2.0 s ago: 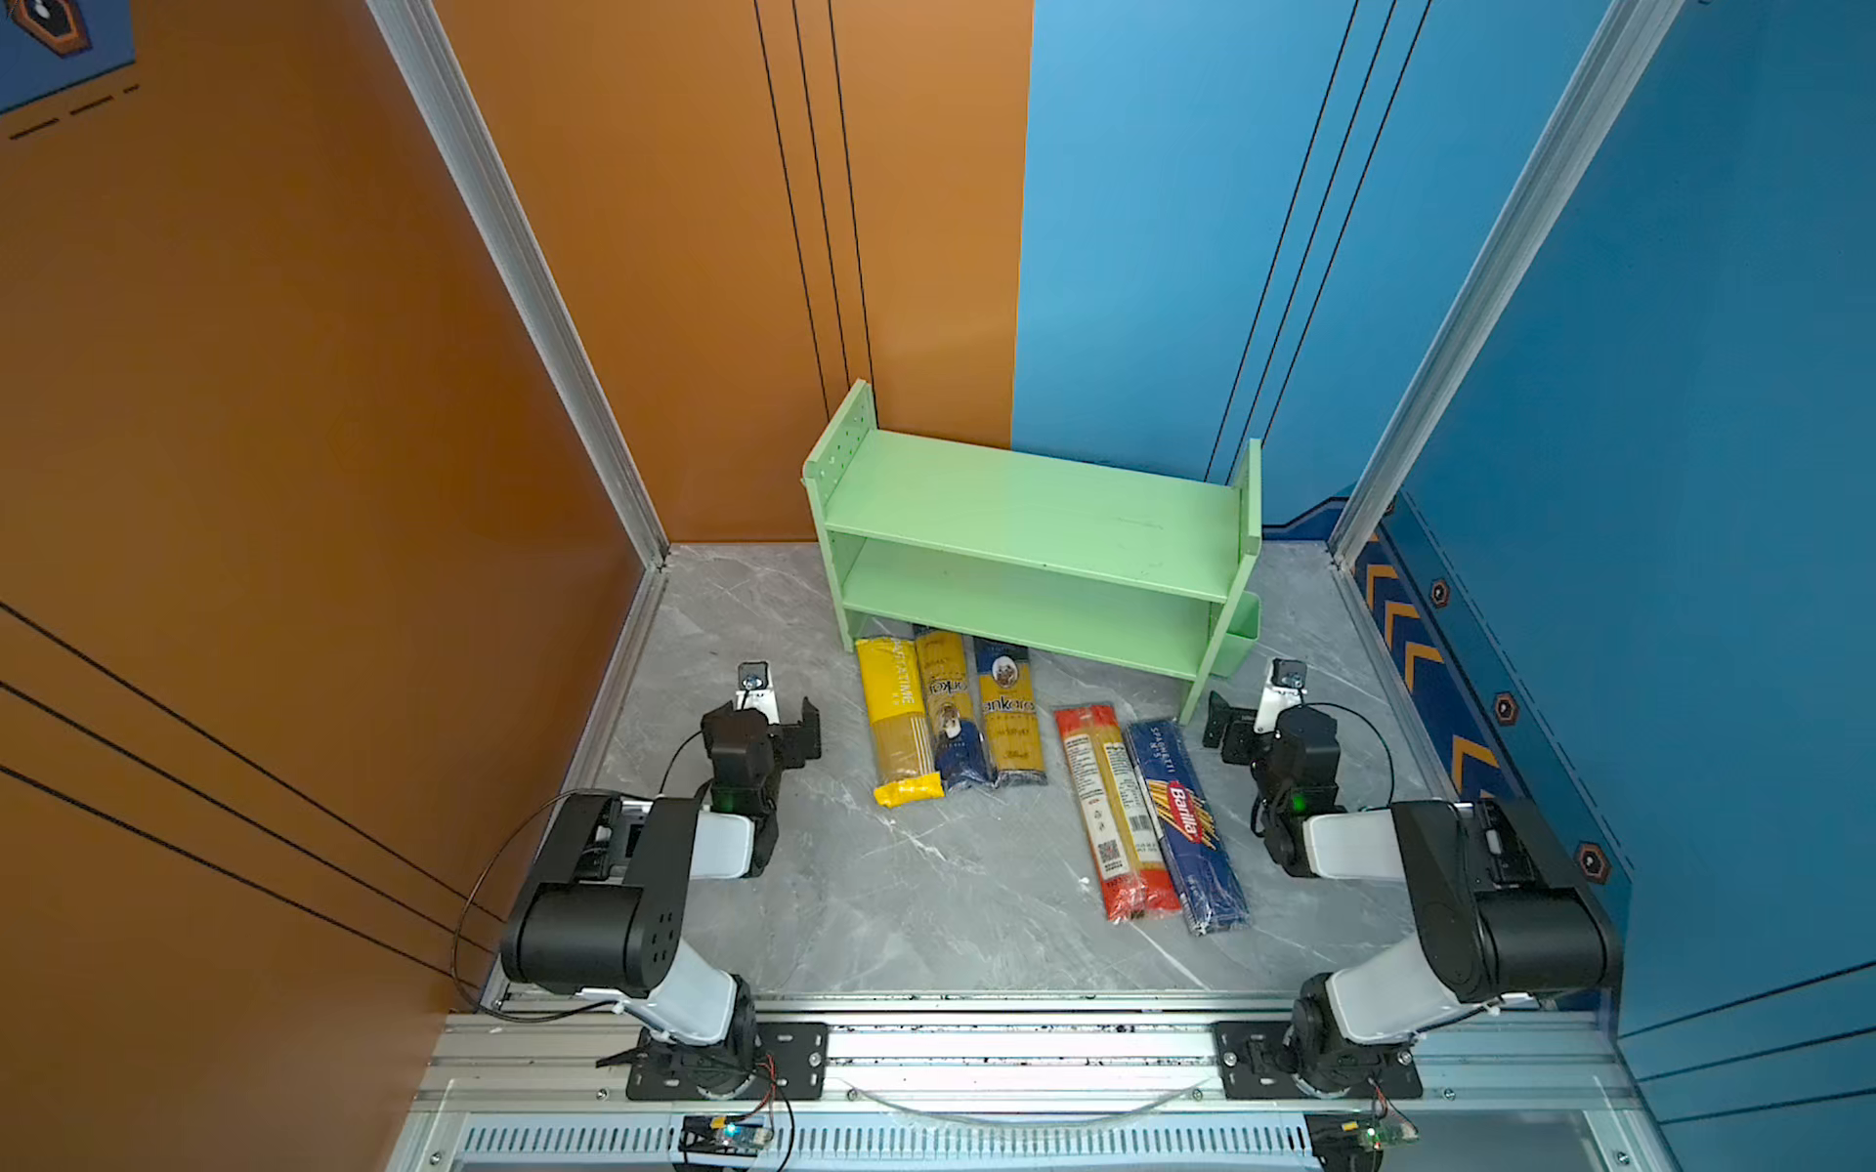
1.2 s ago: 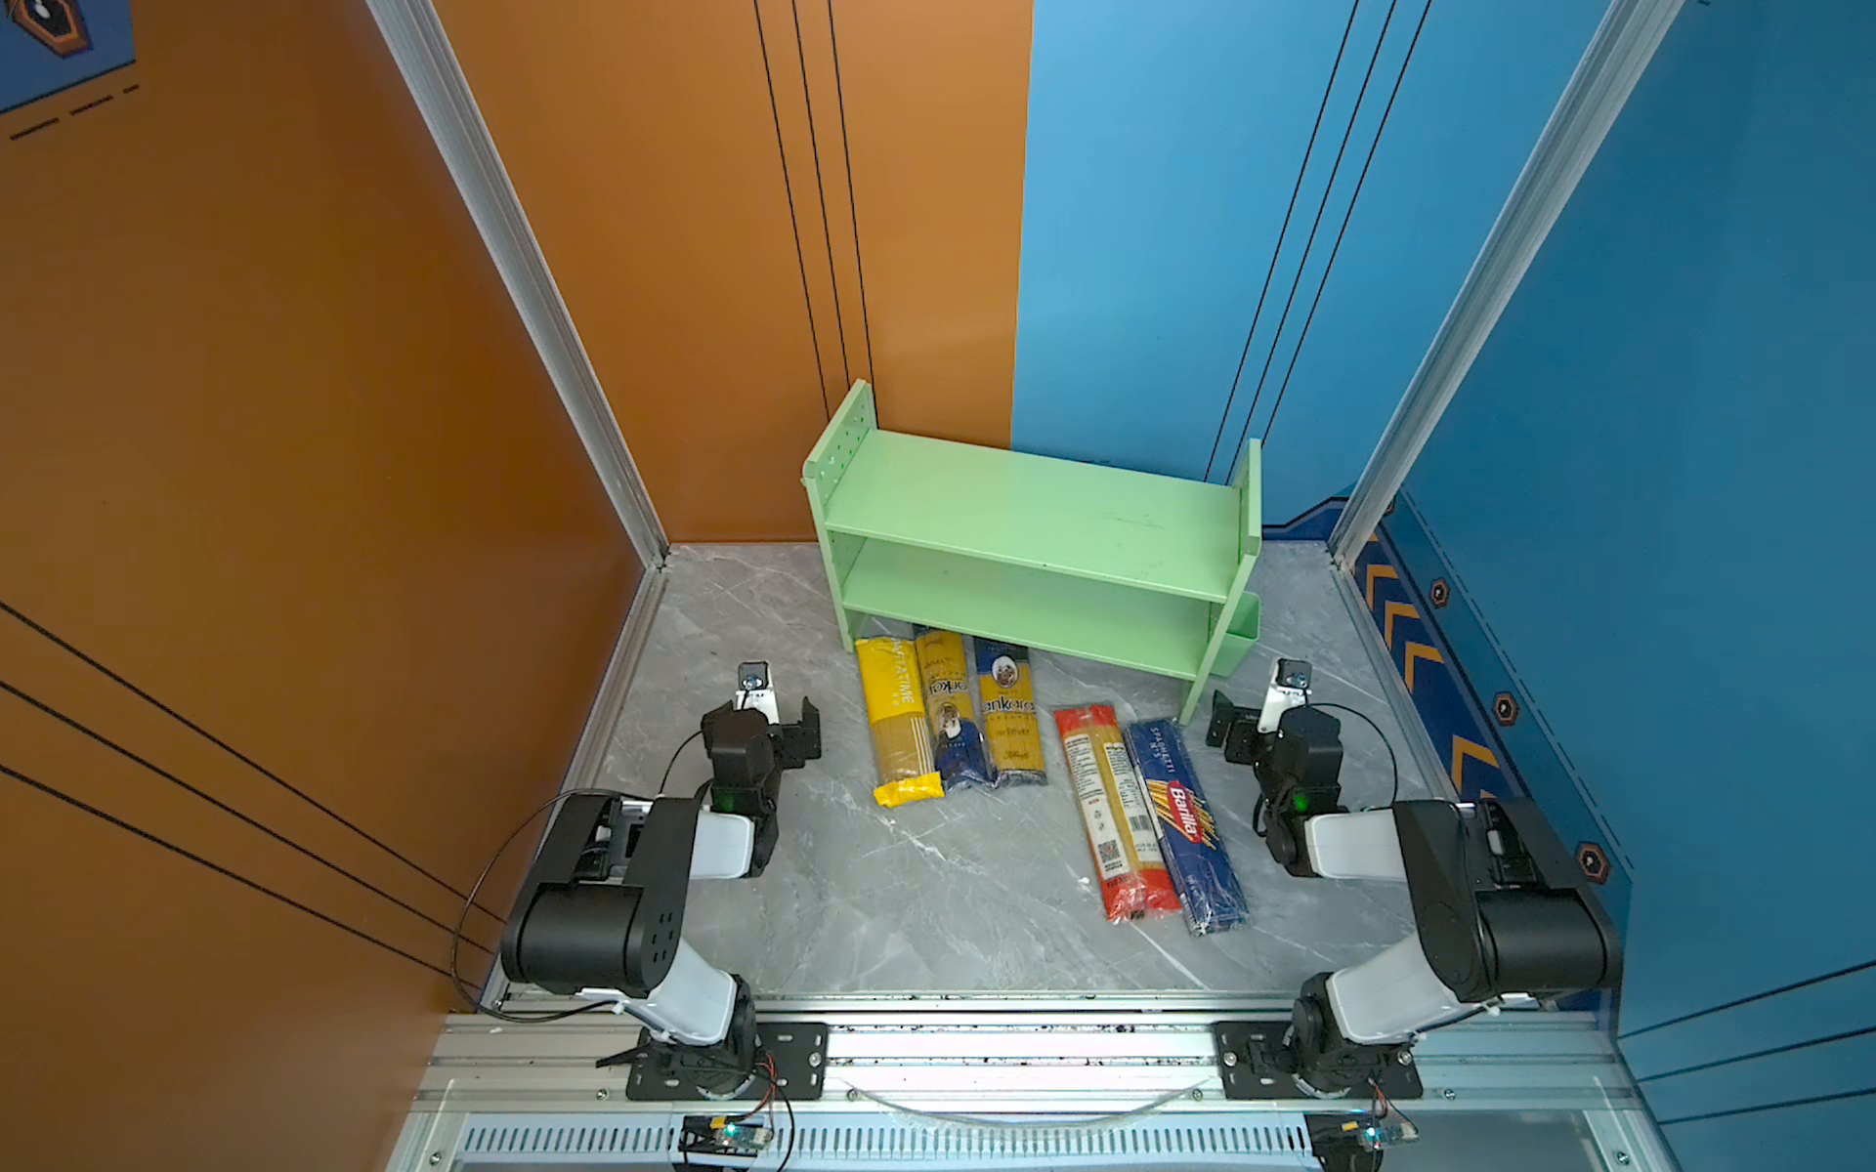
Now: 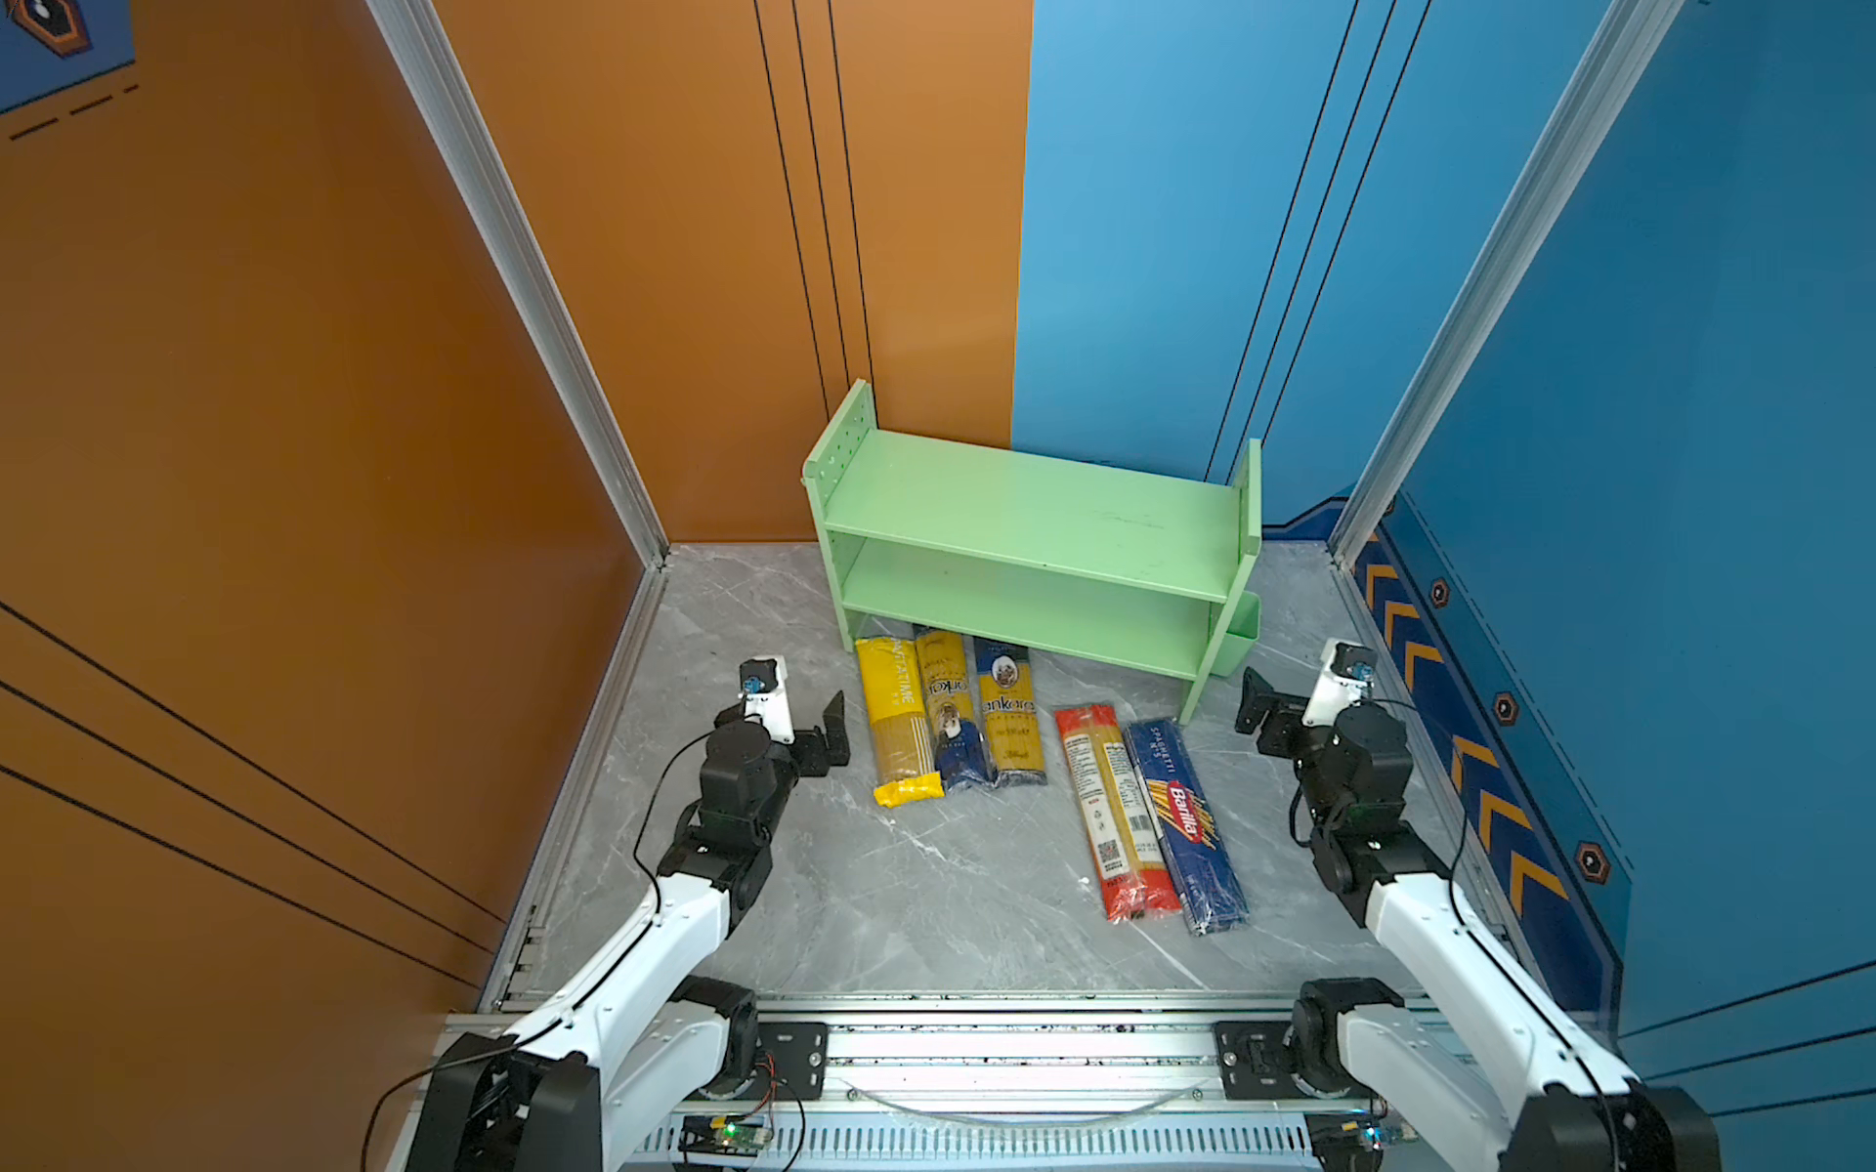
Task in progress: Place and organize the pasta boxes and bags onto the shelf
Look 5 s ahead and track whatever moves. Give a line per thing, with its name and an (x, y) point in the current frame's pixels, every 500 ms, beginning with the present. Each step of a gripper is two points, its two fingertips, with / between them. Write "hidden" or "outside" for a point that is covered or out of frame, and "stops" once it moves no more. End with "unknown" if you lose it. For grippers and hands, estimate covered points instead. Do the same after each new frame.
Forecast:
robot's left gripper: (766, 697)/(840, 697) (809, 729)/(877, 725) (836, 756)/(901, 750) (856, 776)/(920, 770) (878, 771)/(940, 766) (864, 779)/(930, 771) (829, 780)/(898, 776) (855, 786)/(921, 786) (869, 779)/(935, 775) (846, 785)/(915, 779) (829, 789)/(899, 785)
robot's right gripper: (1252, 672)/(1332, 687) (1171, 713)/(1244, 714) (1040, 754)/(1105, 735) (994, 767)/(1053, 749) (997, 768)/(1056, 751) (997, 766)/(1056, 748) (1001, 765)/(1059, 749) (1009, 756)/(1066, 742) stops

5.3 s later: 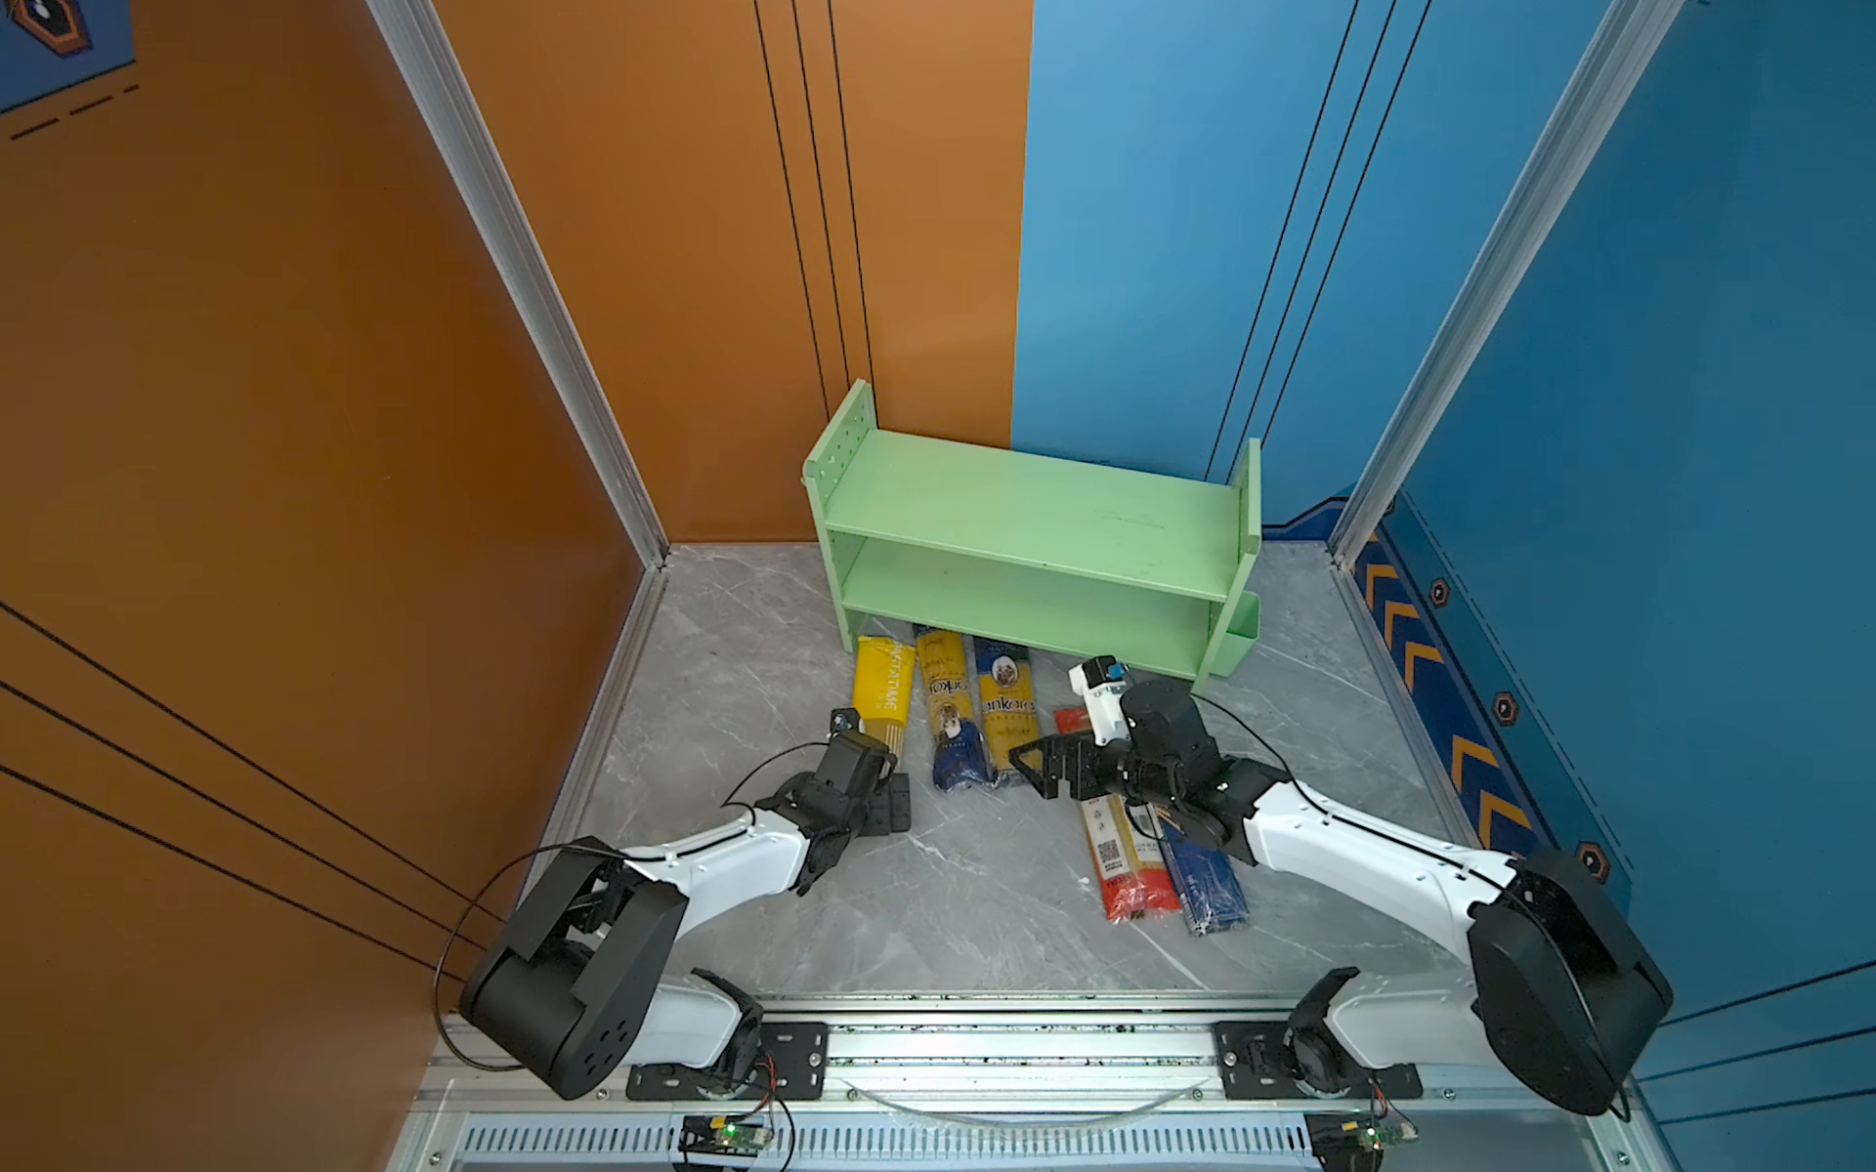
robot's left gripper: (829, 795)/(898, 792) (837, 788)/(905, 784) (840, 784)/(908, 780) (843, 781)/(912, 776) (844, 781)/(907, 776) (843, 785)/(906, 778) (853, 784)/(894, 778) (859, 781)/(895, 776) (874, 779)/(907, 775) (874, 793)/(906, 790) (866, 798)/(898, 796)

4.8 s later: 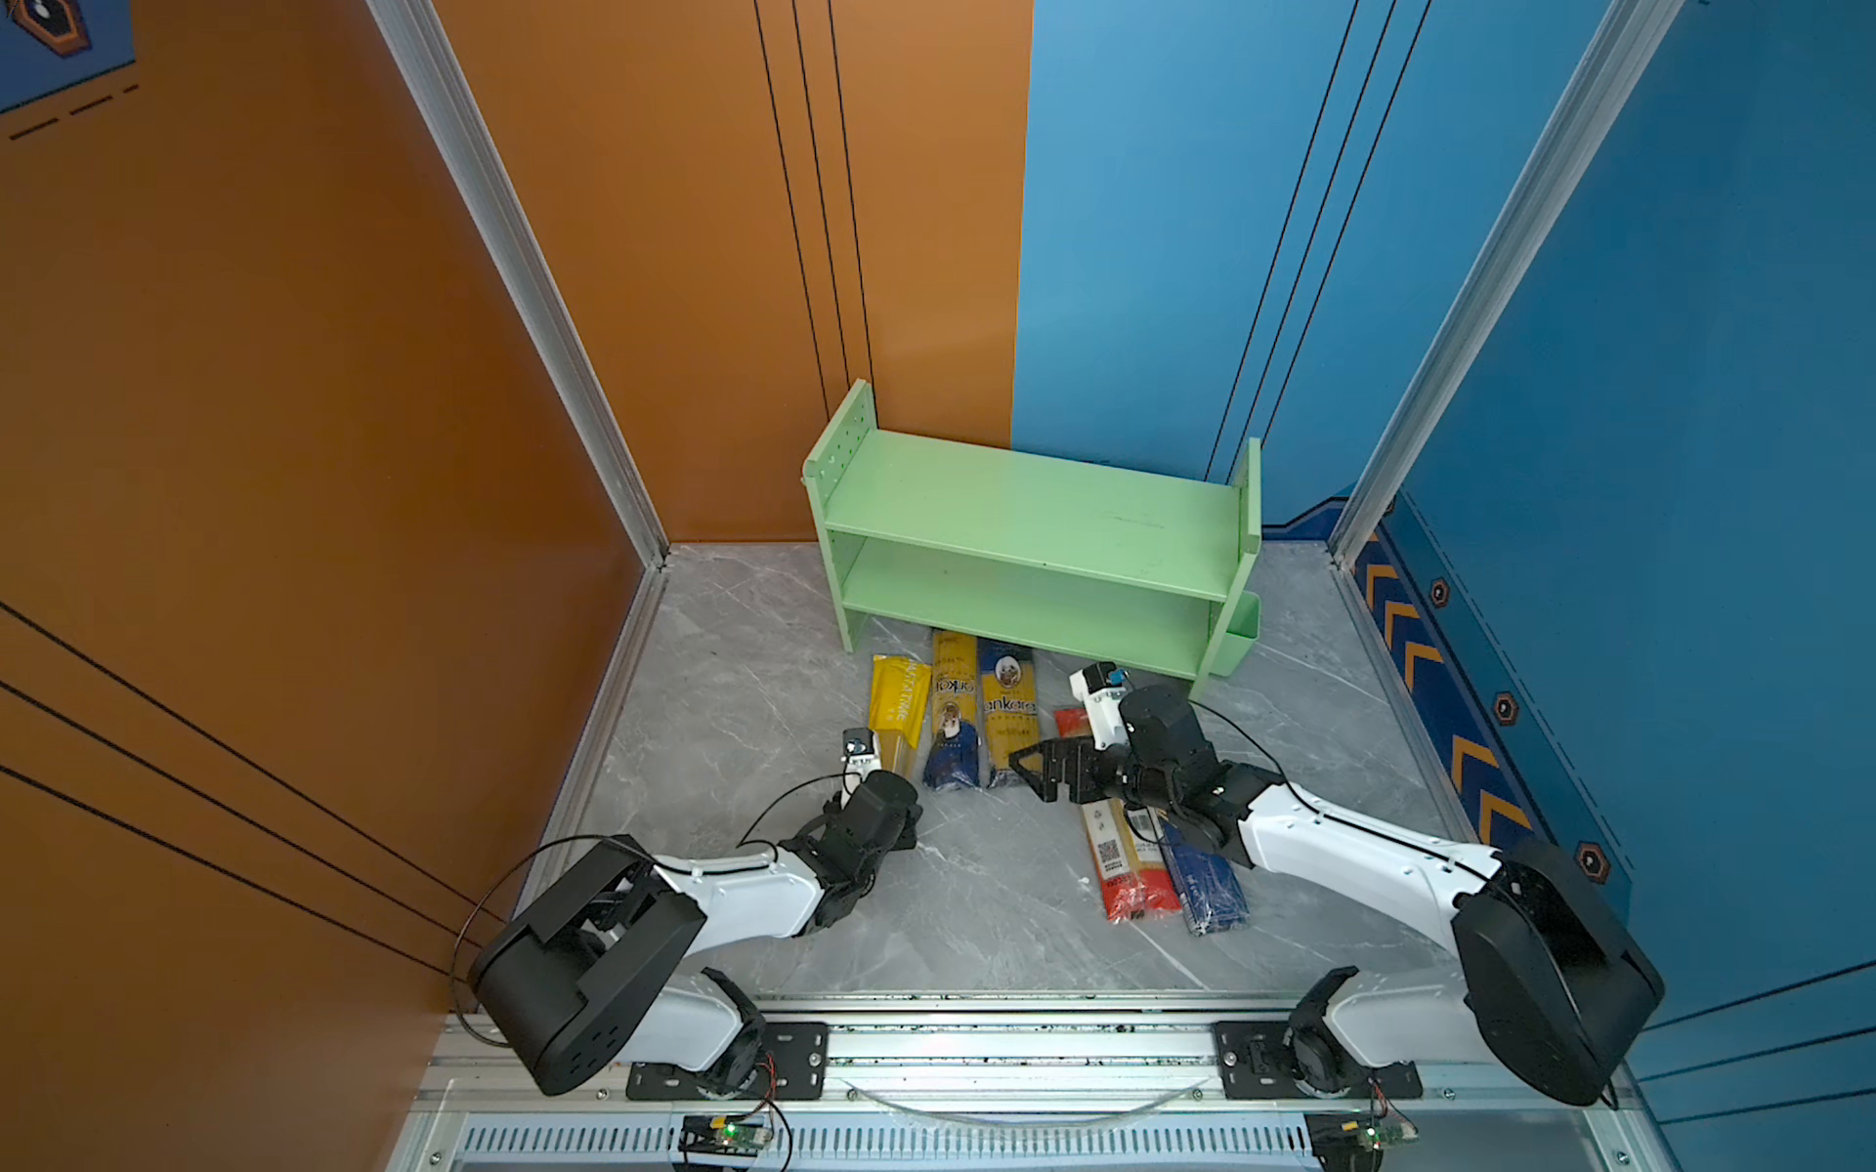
yellow spaghetti bag: (891, 735) (886, 749) (877, 762) (866, 772) (860, 776) (857, 776) (863, 752) (874, 724) (881, 689) (882, 670) (876, 662)
robot's left gripper: (870, 796)/(902, 793) (863, 800)/(896, 797) (850, 806)/(884, 803) (841, 810)/(875, 805) (835, 812)/(870, 807) (832, 802)/(867, 798) (839, 779)/(875, 778) (842, 763)/(878, 765) (840, 734)/(878, 737) stops

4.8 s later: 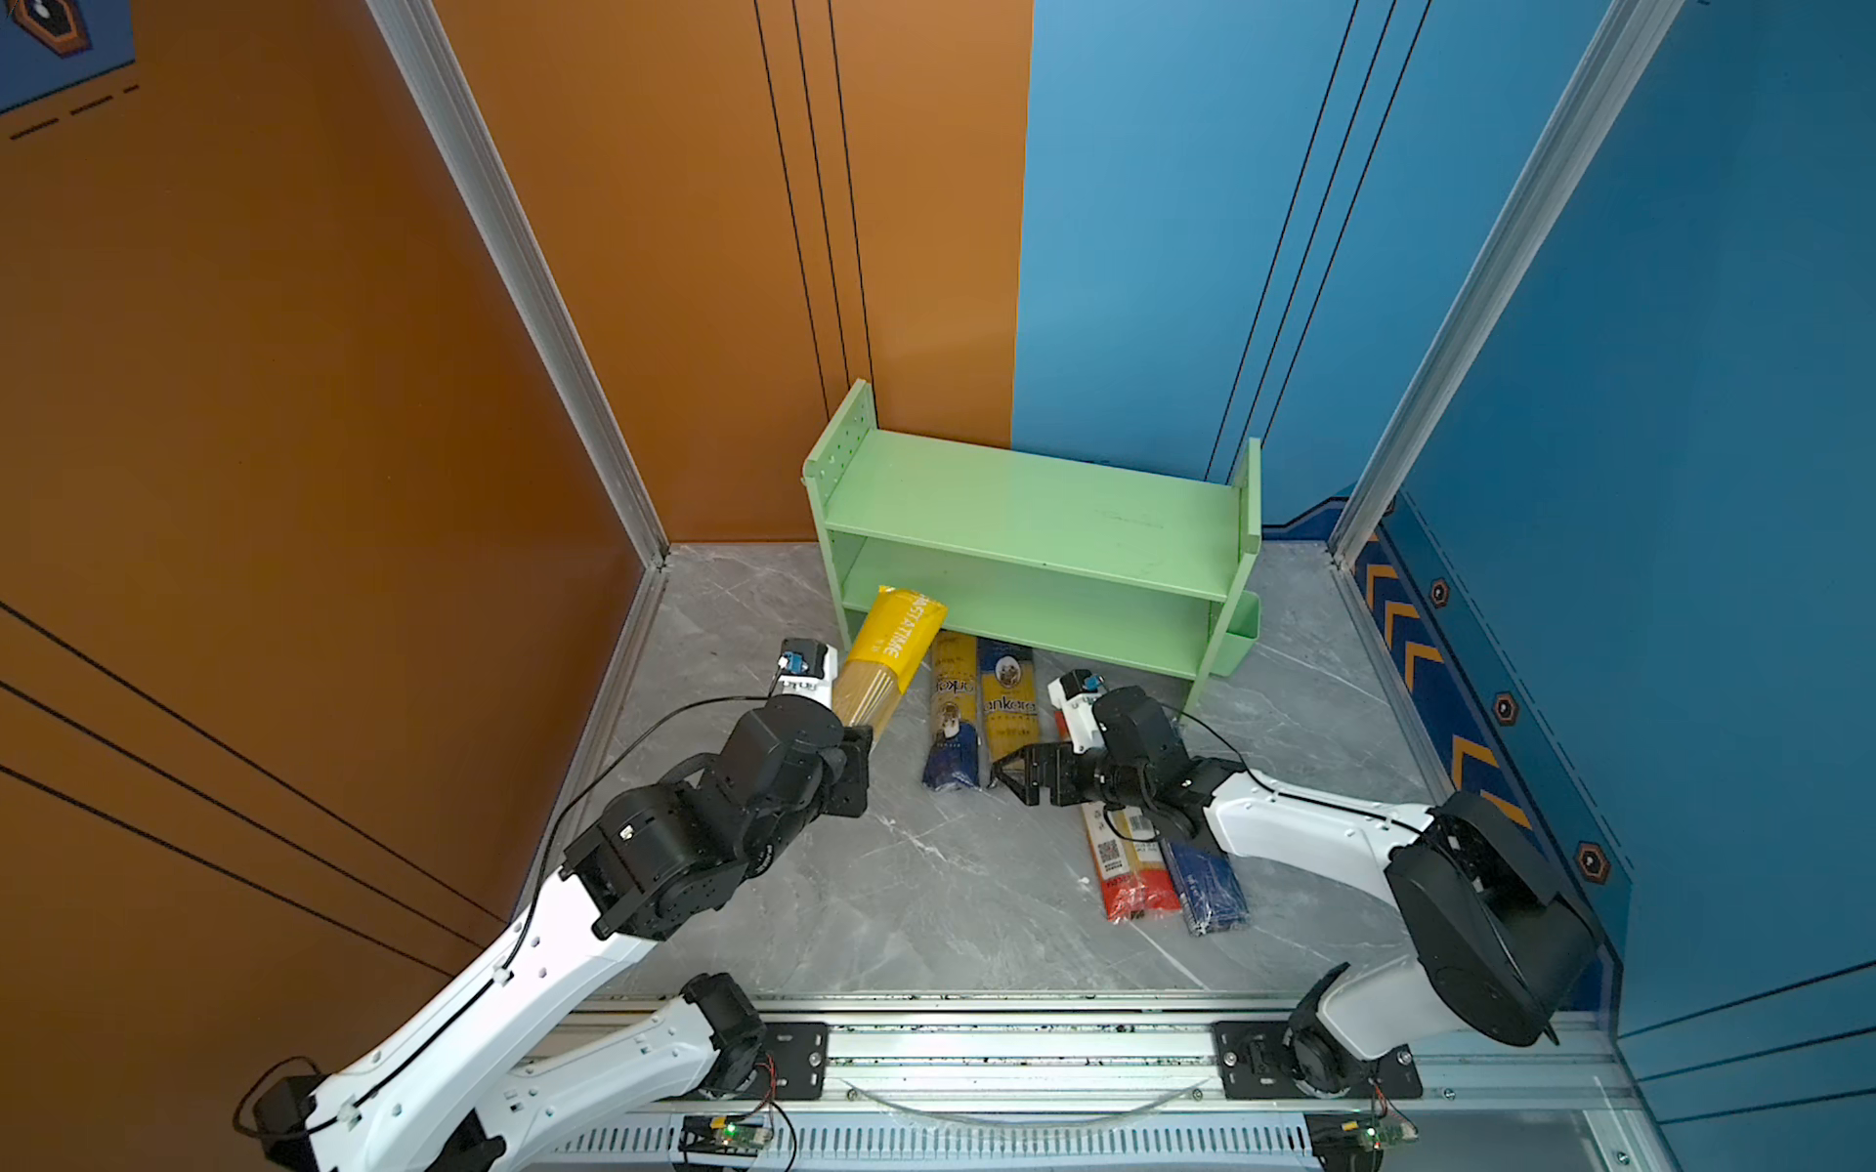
yellow spaghetti bag: (876, 668) (876, 650) (885, 624) (882, 580) (879, 536) (880, 499) (896, 488) (906, 483) (905, 486) stops
robot's left gripper: (831, 729)/(870, 733) (829, 719)/(868, 724) (832, 693)/(872, 699) (851, 634)/(893, 642) (839, 583)/(879, 588) (842, 558)/(878, 561) (851, 541)/(887, 544) stops

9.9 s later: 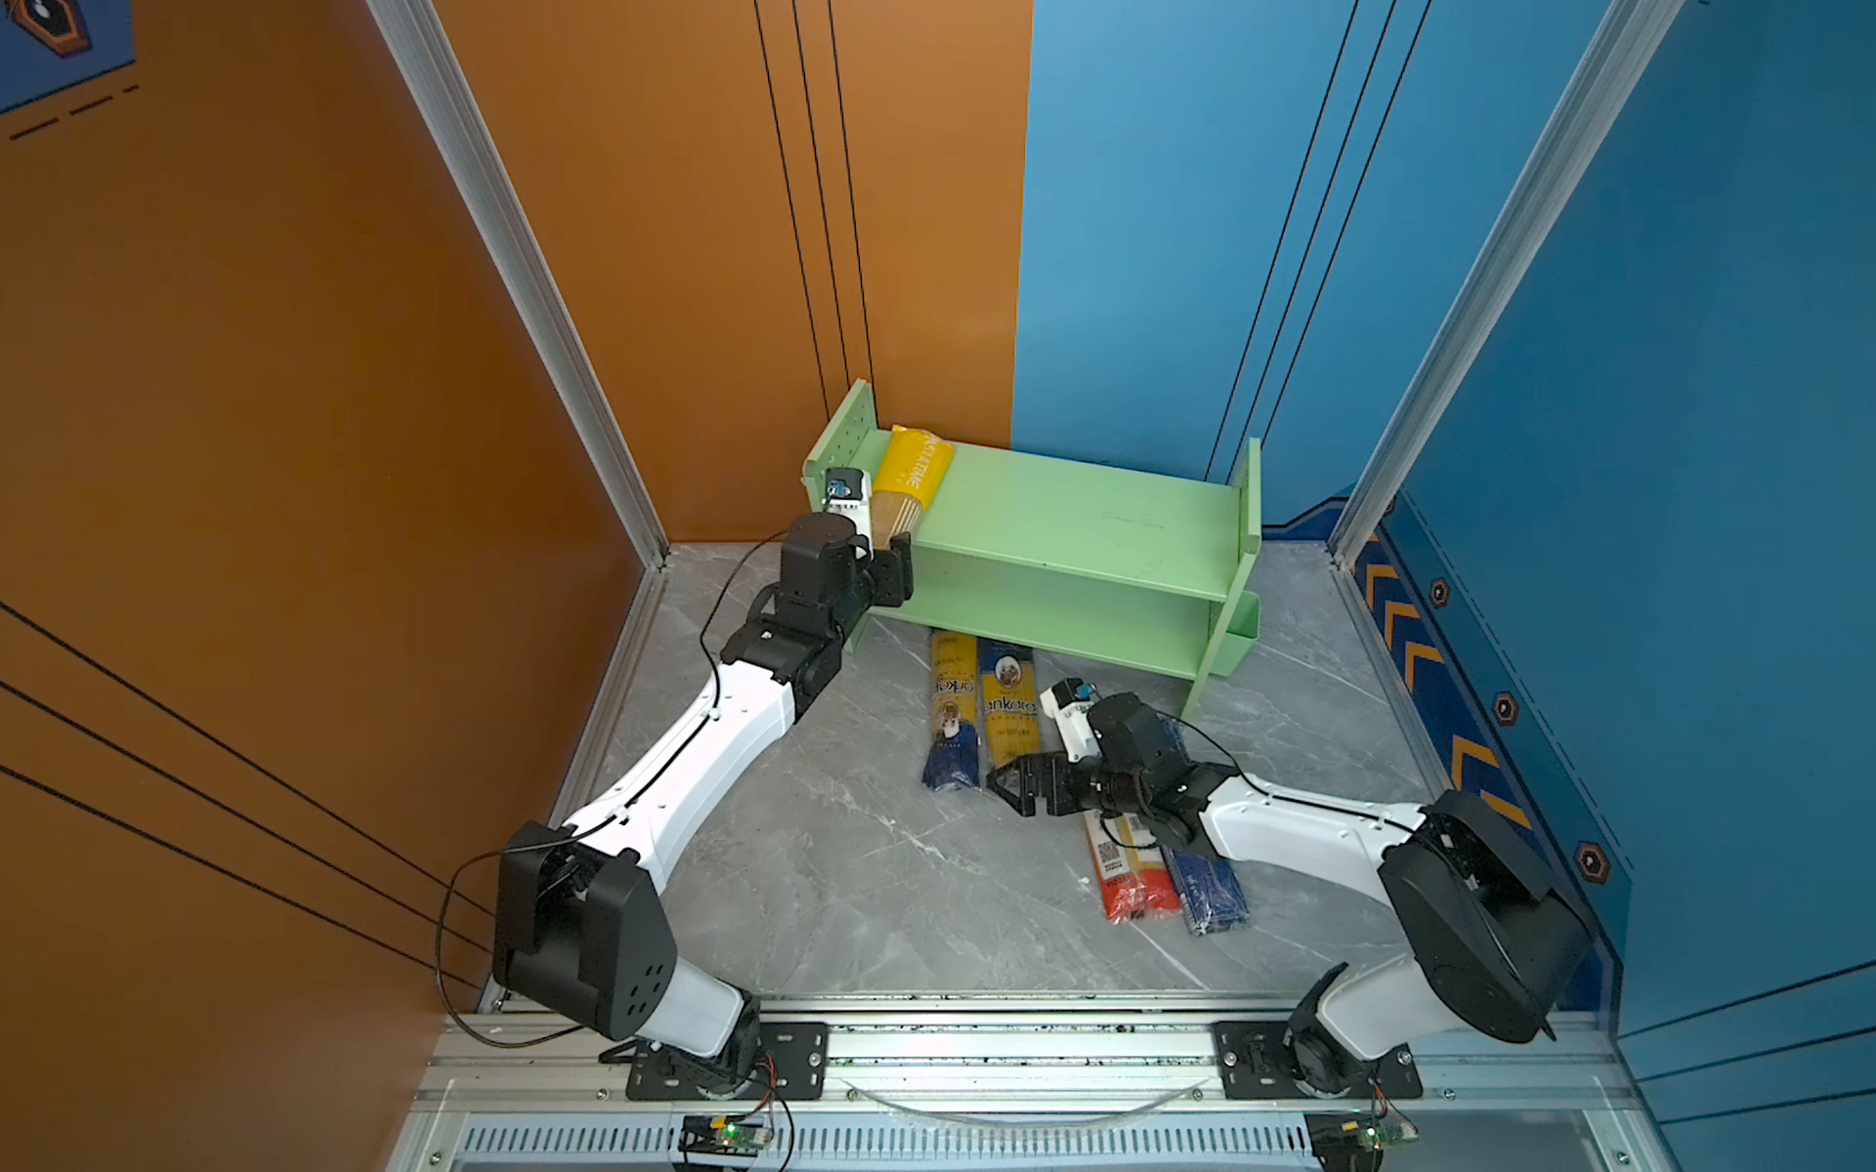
robot's left gripper: (853, 534)/(907, 537) (851, 533)/(907, 536) (838, 540)/(895, 543) (841, 539)/(898, 542) (848, 530)/(903, 533) (854, 522)/(909, 525) (856, 522)/(916, 525) (851, 521)/(913, 525) (832, 510)/(899, 516) (807, 538)/(877, 543) (839, 630)/(905, 642)

